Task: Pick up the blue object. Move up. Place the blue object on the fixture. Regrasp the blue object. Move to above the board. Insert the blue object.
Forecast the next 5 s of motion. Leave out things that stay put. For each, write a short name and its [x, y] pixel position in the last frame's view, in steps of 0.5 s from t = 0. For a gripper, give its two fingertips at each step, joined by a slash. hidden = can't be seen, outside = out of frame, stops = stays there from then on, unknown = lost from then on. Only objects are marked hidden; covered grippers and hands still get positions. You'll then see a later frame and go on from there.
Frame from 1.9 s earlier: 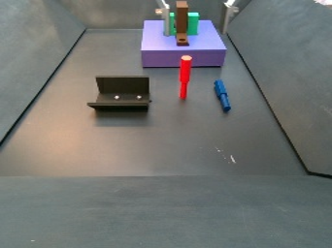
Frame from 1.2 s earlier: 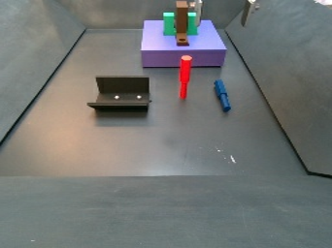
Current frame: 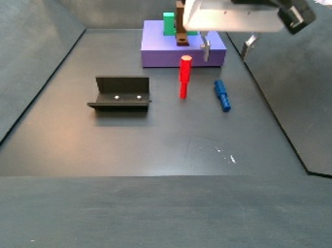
gripper: [205, 58]/[240, 59] [205, 68]/[238, 68] [204, 74]/[237, 75] [202, 75]/[235, 76] [200, 81]/[232, 83] [201, 82]/[233, 83] [202, 84]/[233, 86] [202, 87]/[233, 88] [211, 86]/[225, 86] stops

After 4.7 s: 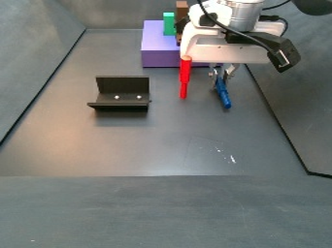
blue peg: [223, 92] [224, 91] [227, 75] [226, 57] [209, 26] [197, 26] [185, 28] [170, 37] [152, 51] [133, 65] [127, 71]
gripper: [209, 85]/[224, 85] [210, 83]/[225, 83] [213, 65]/[229, 66] [211, 52]/[227, 52] [196, 20]/[214, 20] [185, 10]/[204, 9] [173, 18]/[192, 16] [160, 20]/[179, 18] [141, 36]/[158, 37] [127, 50]/[144, 51] [116, 57]/[132, 58]

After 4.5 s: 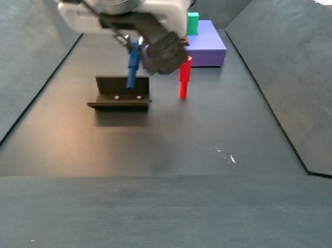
blue peg: [133, 65] [127, 71] [120, 77] [118, 80] stops
gripper: [127, 50]/[144, 51] [116, 57]/[132, 58] [110, 60]/[127, 62] [109, 66]/[126, 66] [99, 63]/[136, 64] [88, 37]/[129, 42] [74, 37]/[115, 43] [63, 36]/[106, 42] [59, 36]/[104, 40] [79, 38]/[123, 42] [89, 51]/[130, 55]

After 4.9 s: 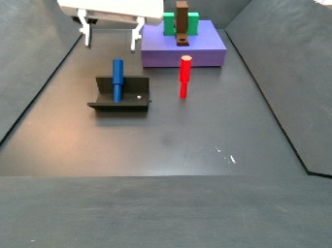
blue peg: [118, 80] [118, 80] [118, 80] [118, 80] [110, 80] [106, 79] [101, 55] [96, 31] hidden hidden hidden
gripper: [88, 47]/[130, 51] [93, 62]/[132, 65] [90, 69]/[128, 71] [91, 71]/[128, 73] [102, 72]/[118, 73] [98, 70]/[115, 72] [99, 71]/[115, 72] [90, 32]/[109, 34] outside outside outside

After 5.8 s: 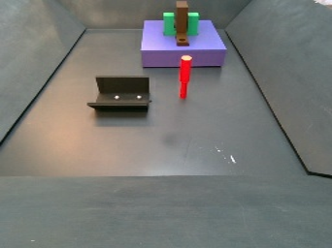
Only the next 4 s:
blue peg: hidden hidden hidden hidden [178, 3] [178, 5] [179, 6] [178, 8] [178, 11]
gripper: outside outside outside outside outside outside outside outside [170, 4]/[181, 3]

